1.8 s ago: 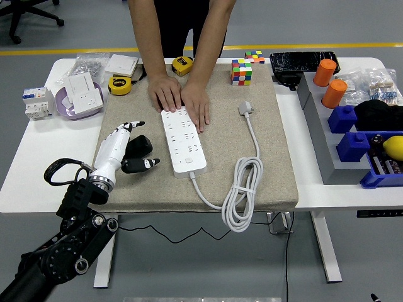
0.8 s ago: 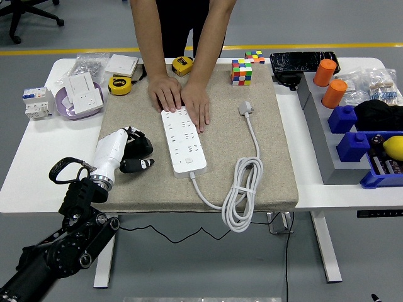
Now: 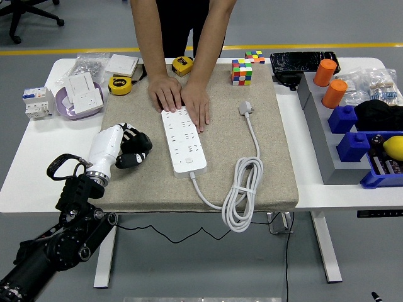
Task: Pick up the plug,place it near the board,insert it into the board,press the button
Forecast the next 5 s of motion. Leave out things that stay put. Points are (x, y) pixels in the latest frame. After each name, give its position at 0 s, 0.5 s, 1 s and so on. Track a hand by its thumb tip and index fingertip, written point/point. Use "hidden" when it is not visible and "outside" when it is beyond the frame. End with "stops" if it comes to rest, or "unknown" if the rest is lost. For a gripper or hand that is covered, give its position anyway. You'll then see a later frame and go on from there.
black power adapter plug: (137, 145) (159, 128) (163, 126) (160, 134) (160, 135) (161, 135) (161, 135) (160, 136) (160, 138) stops
left robot hand: (145, 155)/(139, 133) (165, 137)/(161, 111) (171, 136)/(168, 108) (167, 144)/(165, 118) (166, 144)/(163, 119) (168, 143)/(165, 118) (168, 144)/(165, 118) (165, 146)/(163, 120) (165, 148)/(163, 121) (170, 149)/(166, 123) (178, 150)/(170, 126)

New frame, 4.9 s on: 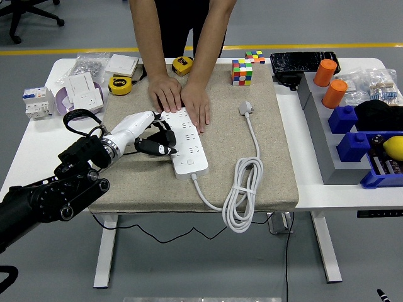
left robot hand: (176, 152)/(169, 126) (183, 140)/(172, 121) (171, 114)/(160, 103) (125, 90)/(122, 86) (141, 129)/(136, 120) (174, 149)/(158, 135) (180, 152)/(163, 136) (182, 152)/(165, 136) (187, 153)/(170, 135) (185, 149)/(167, 128) (183, 151)/(166, 131)

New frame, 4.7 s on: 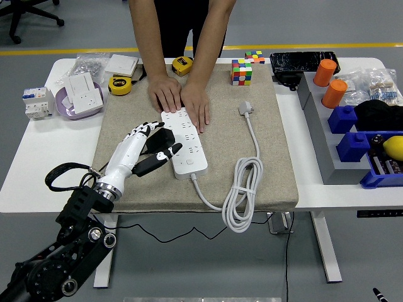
left robot hand: (182, 145)/(164, 124) (184, 155)/(167, 135) (193, 157)/(176, 134) (198, 158)/(182, 133) (213, 159)/(197, 133) (206, 177)/(201, 154) (190, 185)/(195, 166) (184, 180)/(191, 163) (183, 180)/(191, 163) (190, 169)/(198, 152) (190, 148)/(178, 109)

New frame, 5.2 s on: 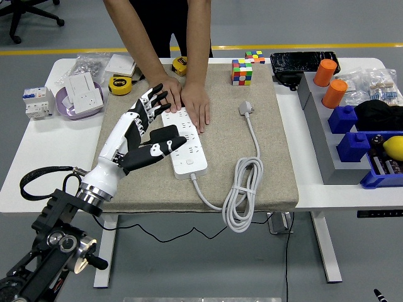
left robot hand: (186, 139)/(162, 86) (183, 145)/(168, 112) (184, 173)/(192, 150) (181, 182)/(188, 162) (186, 181)/(194, 165) (185, 178)/(193, 163) (183, 179)/(192, 163) (178, 141)/(183, 121) (156, 109)/(140, 80) (124, 96)/(97, 72) (111, 93)/(84, 72)
human hand on the left: (180, 93)/(179, 109) (180, 93)/(179, 109) (180, 93)/(179, 109) (180, 93)/(179, 109) (180, 93)/(179, 109) (180, 93)/(179, 109) (180, 93)/(179, 109) (180, 93)/(179, 109) (177, 111)/(180, 129) (175, 123)/(181, 141) (174, 123)/(181, 141)
human hand on the right: (183, 104)/(198, 132) (183, 104)/(198, 132) (183, 104)/(198, 132) (183, 104)/(198, 132) (183, 104)/(198, 132) (183, 104)/(198, 132) (183, 104)/(198, 132) (183, 104)/(198, 132) (174, 103)/(183, 124) (169, 105)/(173, 119) (169, 105)/(173, 120)

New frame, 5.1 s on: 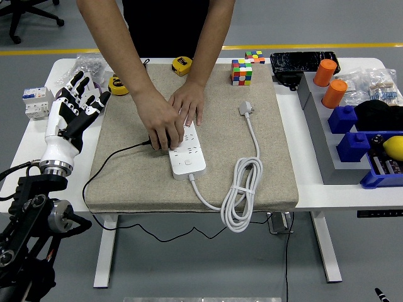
left robot hand: (109, 93)/(82, 72) (111, 94)/(84, 73) (107, 91)/(79, 72) (116, 96)/(88, 73) (147, 113)/(123, 83) (183, 137)/(168, 103) (185, 145)/(172, 117) (179, 146)/(167, 122) (173, 145)/(163, 122) stops
human hand on the left: (174, 123)/(181, 142) (174, 123)/(180, 141) (174, 123)/(181, 140) (176, 112)/(180, 130) (179, 95)/(179, 110) stops
human hand on the right: (169, 105)/(173, 120) (168, 105)/(173, 120) (168, 105)/(173, 120) (173, 103)/(184, 119) (181, 101)/(198, 122) (184, 105)/(195, 129) stops

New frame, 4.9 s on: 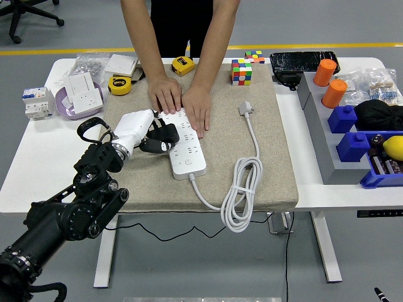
black power adapter plug: (164, 135) (164, 133) (162, 137) (161, 139) (161, 139) (161, 139) (161, 138) (161, 136) (157, 129) (137, 115) (105, 124)
left robot hand: (174, 144)/(163, 120) (172, 140)/(162, 118) (167, 129)/(159, 116) (154, 115)/(140, 114) (178, 121)/(167, 117) (181, 143)/(166, 120) (172, 148)/(162, 124) (172, 146)/(161, 123) (169, 138)/(158, 117) (149, 123)/(137, 104) (118, 131)/(105, 113)

